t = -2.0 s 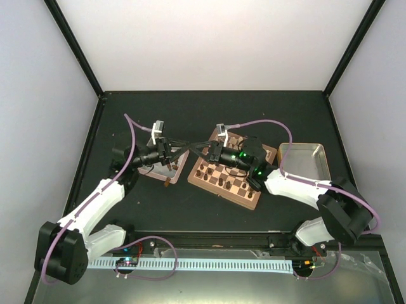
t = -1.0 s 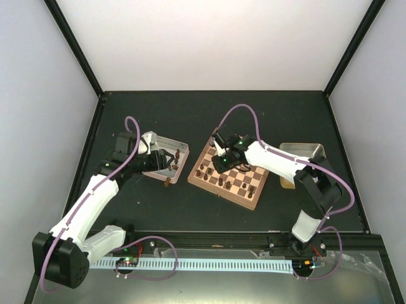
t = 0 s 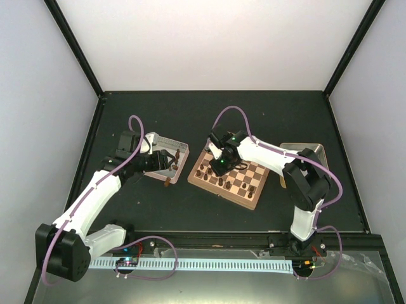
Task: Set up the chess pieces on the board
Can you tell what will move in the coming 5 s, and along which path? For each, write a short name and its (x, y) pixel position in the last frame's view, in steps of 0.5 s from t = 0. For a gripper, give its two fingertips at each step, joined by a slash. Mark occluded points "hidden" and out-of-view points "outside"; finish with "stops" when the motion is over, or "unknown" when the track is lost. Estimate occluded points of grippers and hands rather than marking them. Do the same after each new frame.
dark chess knight: (167, 182) (167, 182) (167, 182) (167, 182) (167, 181) (168, 180) (175, 178) (192, 170) (204, 161) (206, 154) (208, 150)
left gripper: (176, 158)/(171, 168) (173, 164)/(169, 174) (169, 172)/(169, 180) (165, 179)/(169, 184) (165, 180)/(169, 184) (166, 179)/(169, 183) (174, 178)/(175, 181) (192, 170)/(192, 174) (204, 161)/(203, 164) (207, 153)/(207, 156) (209, 149)/(209, 153)
right gripper: (214, 172)/(219, 175) (212, 159)/(216, 165) (211, 152)/(215, 161) (211, 151)/(216, 160) (211, 151)/(216, 160) (213, 153)/(217, 162) (210, 158)/(214, 166) (206, 157)/(209, 165) (205, 152)/(208, 158) (206, 148)/(209, 154) (209, 145)/(211, 152)

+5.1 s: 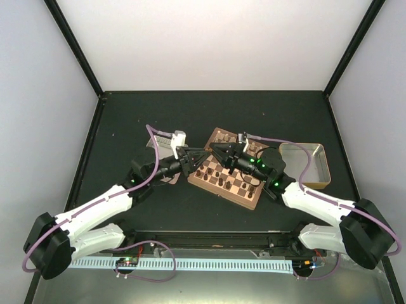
dark chess knight: (209, 150) (212, 147) hidden hidden hidden hidden hidden (242, 191) stops
left gripper: (209, 149)/(209, 153) (211, 148)/(211, 152) (229, 175)/(227, 179) (242, 188)/(239, 191) (245, 190)/(241, 193) (244, 187)/(239, 190) (242, 182)/(236, 187) (224, 175)/(218, 180) (188, 166)/(181, 169) (155, 157)/(148, 159) (154, 159)/(146, 159)
right gripper: (210, 145)/(211, 151) (222, 139)/(223, 151) (263, 136)/(261, 150) (294, 142)/(285, 157) (299, 145)/(288, 160) (297, 145)/(286, 161) (294, 145)/(284, 161) (287, 145)/(279, 161) (276, 145)/(270, 159) (265, 145)/(261, 158) (264, 145)/(261, 158)

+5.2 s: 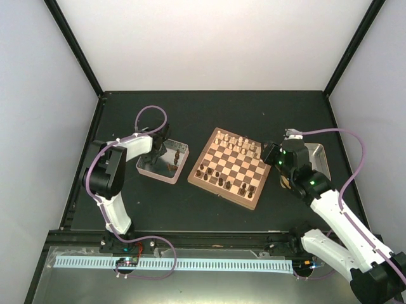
dark brown chess piece: hidden hidden hidden hidden (216, 152) (219, 151) (222, 148) (224, 143) (227, 142) (229, 143) (229, 145)
left gripper: (153, 160)/(145, 160) (152, 159)/(147, 159) (168, 154)/(166, 157) (195, 152)/(194, 155) (217, 152)/(216, 155) (220, 152)/(220, 155) (224, 150)/(223, 153) (226, 145)/(226, 149) (227, 142)/(227, 146) (229, 143)/(229, 147) (230, 146)/(230, 149)
right gripper: (264, 144)/(261, 158) (265, 143)/(263, 157) (251, 145)/(252, 158) (232, 144)/(235, 153) (220, 142)/(222, 148) (218, 144)/(220, 148) (220, 144)/(222, 147) (224, 138)/(226, 142) (227, 139)/(227, 143) stops

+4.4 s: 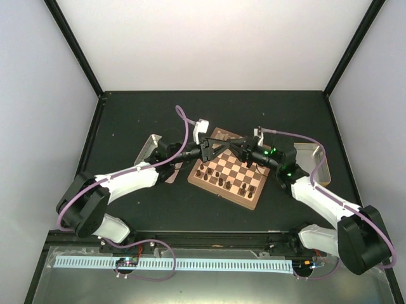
dark brown chess piece: (228, 143) (229, 144) (229, 146) (230, 146) (224, 156) hidden hidden (223, 176) stops
left gripper: (229, 143)/(228, 146) (230, 145)/(229, 149) (230, 147)/(230, 150) (231, 147)/(230, 150) (224, 156)/(222, 160) (218, 164)/(215, 166) (224, 171)/(220, 173) (225, 173)/(221, 175) (225, 174)/(221, 175) (223, 169)/(215, 170) (208, 154)/(201, 157)
right gripper: (228, 140)/(228, 144) (228, 141)/(229, 145) (229, 142)/(230, 146) (229, 140)/(230, 145) (242, 139)/(245, 151) (259, 147)/(258, 158) (266, 151)/(264, 163) stops

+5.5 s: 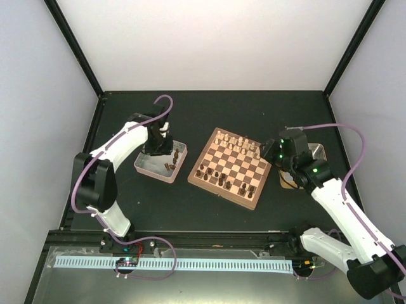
dark chess pawn: (167, 167) (167, 167) (167, 167) (169, 166) (181, 160) (194, 154) (199, 155) hidden hidden hidden (230, 180)
left gripper: (169, 153)/(161, 155) (169, 160)/(162, 162) (169, 163)/(163, 165) (170, 162)/(167, 164) (182, 157)/(179, 160) (193, 151)/(192, 155) (200, 152)/(199, 156) (196, 144)/(191, 155) (186, 149)/(182, 157) (184, 150)/(180, 159) (184, 152)/(180, 160)
right gripper: (261, 145)/(260, 156) (257, 151)/(257, 161) (250, 151)/(253, 161) (242, 147)/(244, 156) (224, 151)/(225, 160) (206, 154)/(206, 163) (199, 155)/(199, 160) (215, 151)/(216, 155) (231, 160)/(234, 162) (230, 171)/(233, 173) (229, 177)/(232, 178)

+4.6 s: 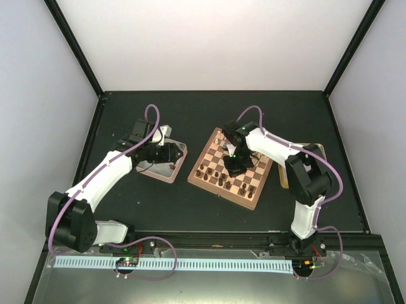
tall dark chess piece: hidden hidden hidden (176, 156) (176, 156) (175, 157) (175, 146) (205, 144) (223, 152) (226, 153) (227, 151)
left gripper: (183, 151)/(180, 160) (184, 152)/(180, 160) (183, 152)/(180, 160) (175, 151)/(169, 158) (177, 150)/(171, 154) (177, 154)/(172, 157) (177, 143)/(173, 145) (208, 141)/(206, 146) (226, 151)/(225, 155) stops
right gripper: (229, 174)/(233, 175) (228, 178)/(232, 179) (228, 175)/(234, 177) (230, 162)/(236, 165) (231, 161)/(237, 164) (230, 160)/(236, 163) (232, 148)/(237, 158) (231, 138)/(237, 151) (227, 142)/(233, 153) (225, 148)/(229, 154) (228, 146)/(230, 150)

